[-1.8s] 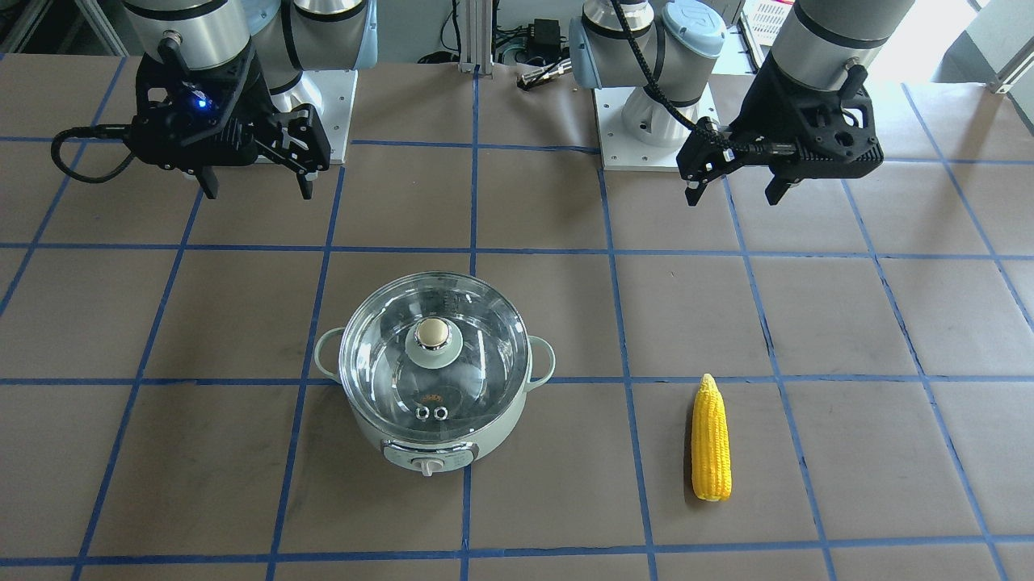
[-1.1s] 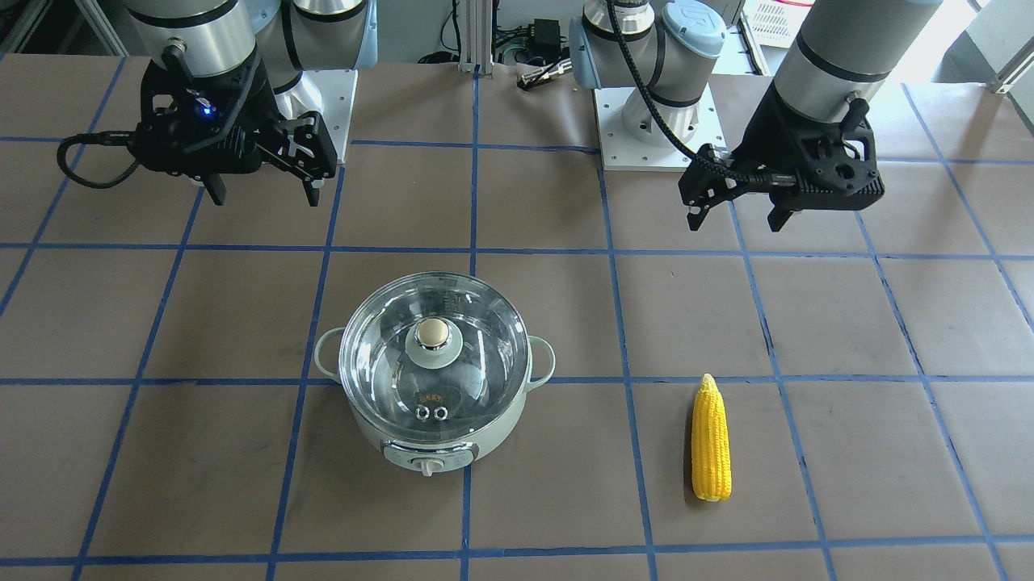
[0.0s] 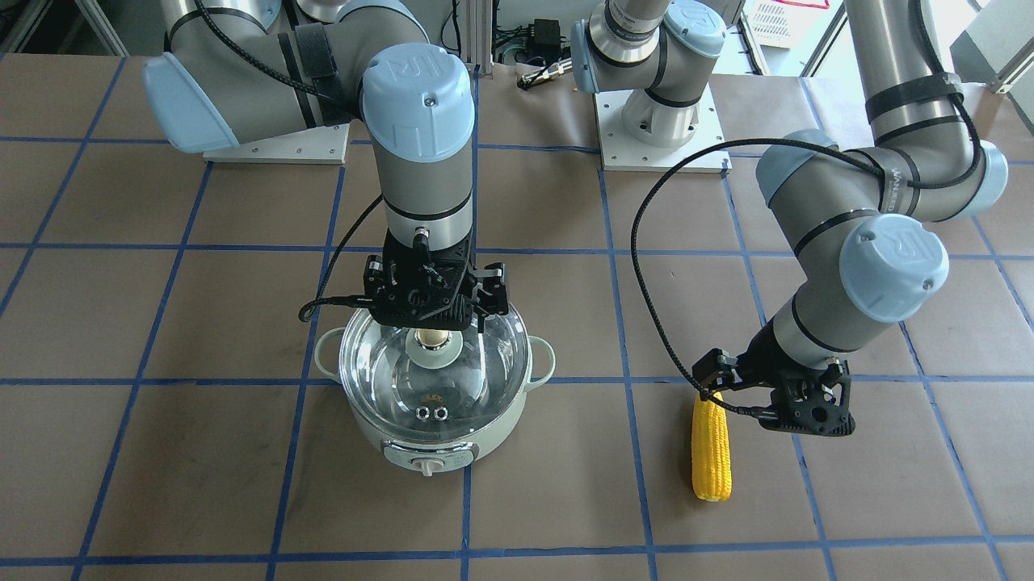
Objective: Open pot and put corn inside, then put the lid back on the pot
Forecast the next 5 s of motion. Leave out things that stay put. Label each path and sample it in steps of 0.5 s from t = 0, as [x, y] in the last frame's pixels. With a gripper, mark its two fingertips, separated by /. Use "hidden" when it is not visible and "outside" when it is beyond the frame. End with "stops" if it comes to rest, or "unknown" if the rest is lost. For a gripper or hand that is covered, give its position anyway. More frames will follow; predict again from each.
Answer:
glass pot lid: [435, 352] [435, 352] [435, 352] [428, 348] [361, 311] [294, 275] [237, 243] [216, 232] [196, 221] [188, 216] [189, 216]
yellow corn cob: [711, 439] [711, 439] [711, 439] [708, 437] [677, 416] [646, 394] [608, 377] [541, 373] [473, 370] [440, 369] [434, 371]
robot's left gripper: [770, 400]/[705, 395] [747, 432]/[688, 424] [737, 442]/[682, 434] [722, 442]/[693, 438] [716, 428]/[689, 427] [680, 399]/[659, 398] [611, 369]/[586, 368] [502, 343]/[477, 341] [469, 349]/[445, 348] [448, 363]/[425, 362] [444, 360]/[422, 359]
robot's right gripper: [478, 328]/[405, 323] [476, 333]/[404, 328] [465, 339]/[398, 332] [458, 348]/[409, 343] [451, 346]/[413, 342] [394, 283]/[350, 278] [235, 220]/[187, 215] [214, 206]/[166, 201] [205, 205]/[156, 201] stops

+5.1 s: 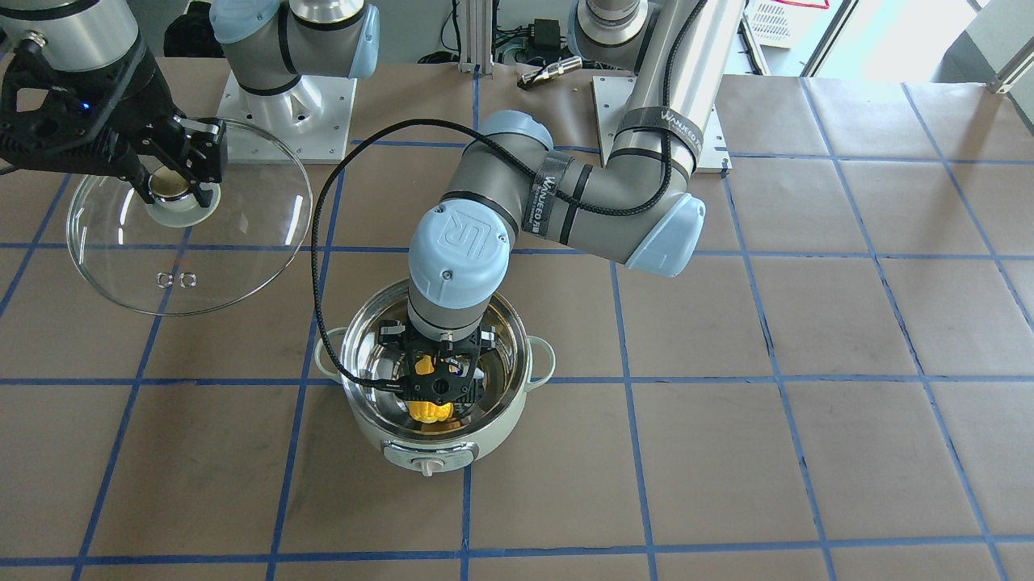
glass pot lid: [189, 216] [190, 216] [192, 217] [209, 230] [266, 269] [410, 339] [428, 348] stops
robot's left gripper: [444, 359]/[422, 358] [453, 355]/[417, 353] [465, 347]/[409, 344] [508, 316]/[432, 309] [668, 278]/[586, 278] [730, 219]/[648, 217] [753, 216]/[672, 214] [760, 220]/[679, 217] [760, 220]/[680, 218] [772, 225]/[692, 223] [776, 229]/[696, 226]
robot's right gripper: [206, 203]/[157, 200] [207, 203]/[158, 200] [207, 203]/[158, 200] [212, 209]/[163, 205] [277, 255]/[231, 252] [429, 329]/[388, 325] [455, 346]/[417, 342] stops

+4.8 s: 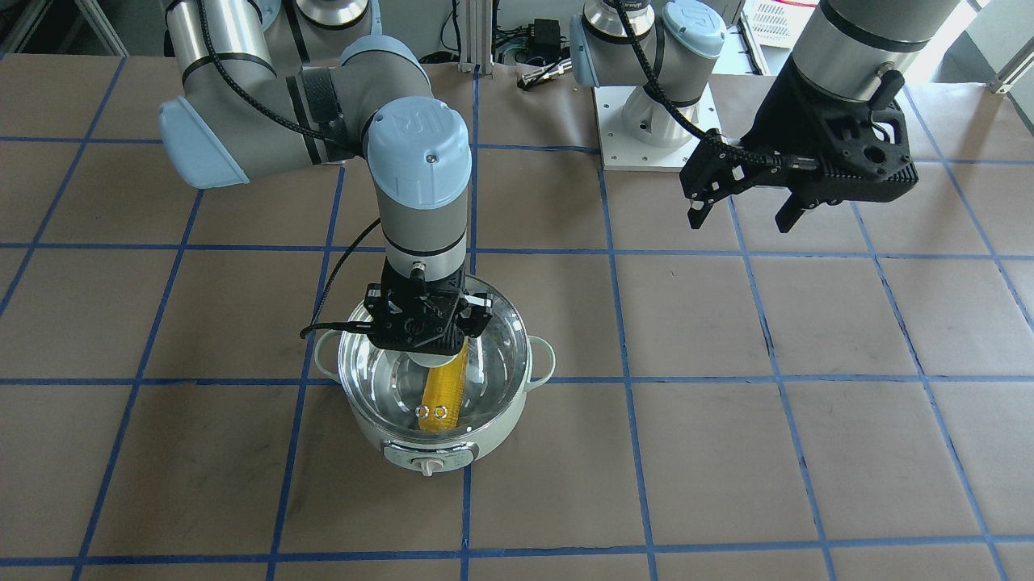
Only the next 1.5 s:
robot's right gripper: [452, 346]/[414, 342] [459, 342]/[402, 338] [443, 256]/[364, 252] [349, 220]/[261, 217]

